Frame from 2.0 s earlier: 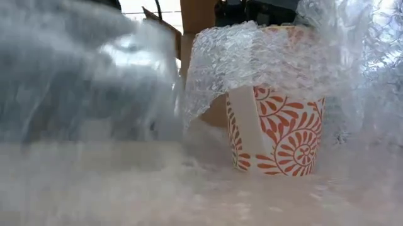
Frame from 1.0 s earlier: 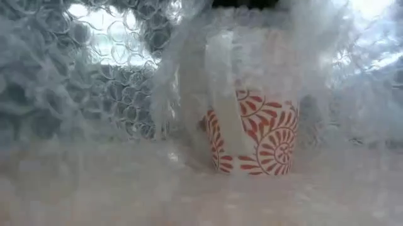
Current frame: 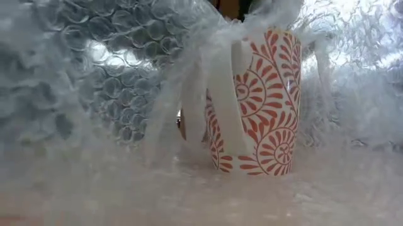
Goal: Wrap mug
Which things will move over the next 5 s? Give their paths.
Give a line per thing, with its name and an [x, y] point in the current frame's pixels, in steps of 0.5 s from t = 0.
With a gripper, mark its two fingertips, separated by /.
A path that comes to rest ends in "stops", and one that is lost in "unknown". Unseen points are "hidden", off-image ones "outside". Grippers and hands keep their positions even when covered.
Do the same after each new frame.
white mug with orange pattern: [253, 102] [253, 102] [254, 102] [261, 102] [266, 103] [268, 104] [272, 102] [278, 97] [271, 103] [275, 102] [282, 102]
clear bubble wrap sheet: [201, 116] [201, 116] [215, 113] [272, 100] [273, 101] [271, 103] [264, 105] [246, 110] [277, 91] [272, 94] [278, 96]
left gripper: [195, 41]/[211, 28] [195, 43]/[211, 30] [198, 52]/[213, 39] [209, 86]/[221, 70] [211, 88]/[224, 72] [211, 88]/[224, 72] [212, 85]/[224, 69] [214, 78]/[227, 63] [211, 60]/[224, 44] [212, 89]/[225, 74] [222, 101]/[236, 87]
right gripper: [264, 22]/[283, 16] [266, 24]/[285, 17] [266, 28]/[285, 21] [258, 38]/[280, 31] [259, 38]/[281, 31] [261, 38]/[283, 31] [268, 40]/[291, 35] [283, 47]/[309, 44] [283, 41]/[309, 38] [283, 40]/[309, 37] [283, 37]/[309, 34]

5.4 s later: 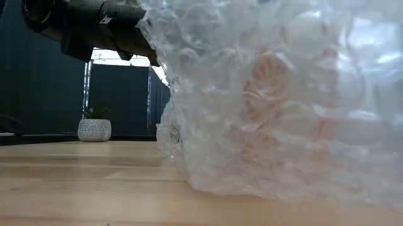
white mug with orange pattern: [288, 102] [291, 102] [292, 103] [292, 105] [293, 108] stops
clear bubble wrap sheet: [283, 97] [286, 98] [288, 98] [288, 99] [292, 102] [286, 99] stops
right gripper: [283, 35]/[309, 31] [283, 37]/[309, 34] [283, 30]/[309, 27] [283, 28]/[309, 25] [290, 38]/[315, 35] [277, 25]/[296, 22] [277, 25]/[296, 22] [289, 37]/[314, 34] [286, 41]/[312, 38] stops

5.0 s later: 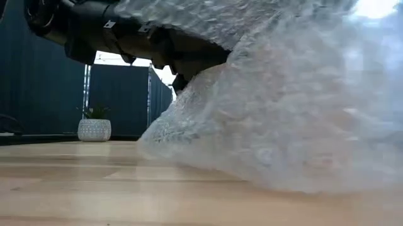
white mug with orange pattern: [296, 109] [298, 113] [299, 115] [291, 109] [274, 97] [265, 96] [270, 95] [275, 95] [280, 94] [259, 96] [259, 96]
clear bubble wrap sheet: [288, 98] [275, 112] [263, 128] [264, 116] [252, 101] [208, 113] [237, 109] [265, 105] [291, 101] [205, 116] [208, 119]
left gripper: [235, 114]/[251, 102] [227, 107]/[244, 93] [225, 99]/[244, 83] [224, 95]/[243, 79] [218, 77]/[237, 62] [211, 50]/[230, 38] [220, 42]/[237, 30] [228, 33]/[245, 23] [233, 27]/[248, 17] [82, 101]/[94, 91] [75, 104]/[91, 95]
right gripper: [286, 41]/[312, 38] [270, 40]/[296, 34] [285, 51]/[317, 45] [305, 68]/[334, 62] [320, 93]/[345, 87] [315, 113]/[340, 107] [317, 125]/[341, 114] [319, 136]/[342, 122] [321, 148]/[343, 129] [315, 154]/[334, 138] [315, 154]/[334, 138]

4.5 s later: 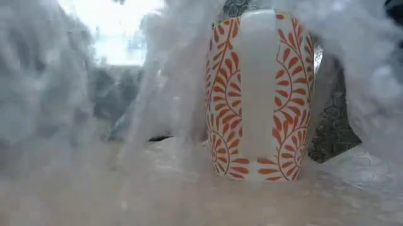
white mug with orange pattern: [259, 96] [259, 96] [259, 96] [259, 96] [259, 96] [259, 96] [258, 96] [250, 96] [238, 97] stops
clear bubble wrap sheet: [205, 116] [208, 119] [224, 129] [229, 131] [227, 131] [221, 129] [218, 119] [227, 109] [193, 120] [196, 121] [198, 121]
left gripper: [82, 100]/[94, 91] [76, 104]/[91, 94] [47, 122]/[63, 116] outside outside [28, 127]/[35, 119] [101, 54]/[117, 42] [181, 29]/[195, 19] [149, 73]/[166, 59] [138, 90]/[162, 70] [135, 102]/[168, 75]
right gripper: [315, 154]/[334, 138] [315, 154]/[334, 138] [315, 154]/[334, 138] [315, 154]/[334, 138] [314, 154]/[333, 138] [312, 154]/[331, 138] [310, 153]/[329, 137] [301, 149]/[319, 133] [282, 134]/[298, 118] [271, 89]/[287, 75] [246, 32]/[265, 26]

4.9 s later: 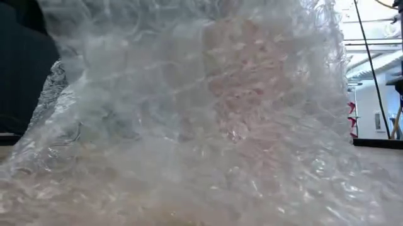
white mug with orange pattern: [237, 99] [241, 99] [236, 98] [231, 98] [228, 97] [228, 97] [229, 97] [229, 97] [229, 97] [227, 98] [225, 101]
clear bubble wrap sheet: [198, 121] [198, 121] [194, 120] [189, 120] [186, 119] [186, 119] [186, 119] [186, 119] [188, 116] [224, 107] [278, 95]
left gripper: [135, 100]/[167, 75] [135, 107]/[170, 75] [112, 120]/[151, 90] [89, 133]/[131, 104] [75, 141]/[118, 114] [72, 143]/[112, 118] [70, 153]/[106, 126] [69, 157]/[94, 132] [99, 121]/[116, 107] [176, 65]/[196, 45] [203, 73]/[225, 47]
right gripper: [246, 31]/[264, 25] [246, 35]/[268, 28] [240, 35]/[263, 28] [233, 35]/[258, 28] [230, 35]/[255, 28] [230, 35]/[255, 28] [230, 35]/[255, 28] [230, 35]/[255, 28] [230, 35]/[255, 28] [230, 35]/[256, 28] [235, 35]/[260, 28]

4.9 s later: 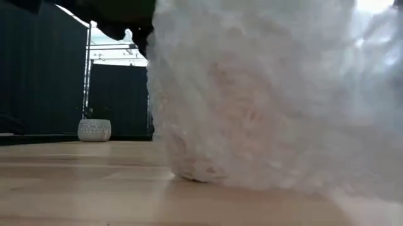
white mug with orange pattern: [224, 100] [230, 101] [235, 102] [237, 102] [239, 102] [248, 102] [251, 102] [256, 103] [250, 103] [241, 102] [236, 102]
clear bubble wrap sheet: [277, 95] [281, 95] [284, 95] [284, 95] [284, 96] [289, 97] [290, 97] [292, 98] [289, 98] [285, 97] [282, 97]
left gripper: [201, 72]/[224, 47] [207, 74]/[229, 49] [211, 75]/[233, 50] [207, 67]/[232, 41] [204, 64]/[228, 41] [212, 72]/[232, 52] [214, 72]/[233, 53] [217, 72]/[235, 53] [212, 71]/[232, 51] [205, 70]/[227, 49] [201, 69]/[224, 47]
right gripper: [233, 35]/[258, 28] [241, 35]/[266, 28] [247, 35]/[272, 28] [249, 35]/[274, 28] [249, 35]/[274, 28] [256, 35]/[281, 28] [258, 35]/[283, 28] [263, 35]/[288, 28] [258, 35]/[283, 28] [250, 35]/[275, 28] [246, 35]/[271, 28]

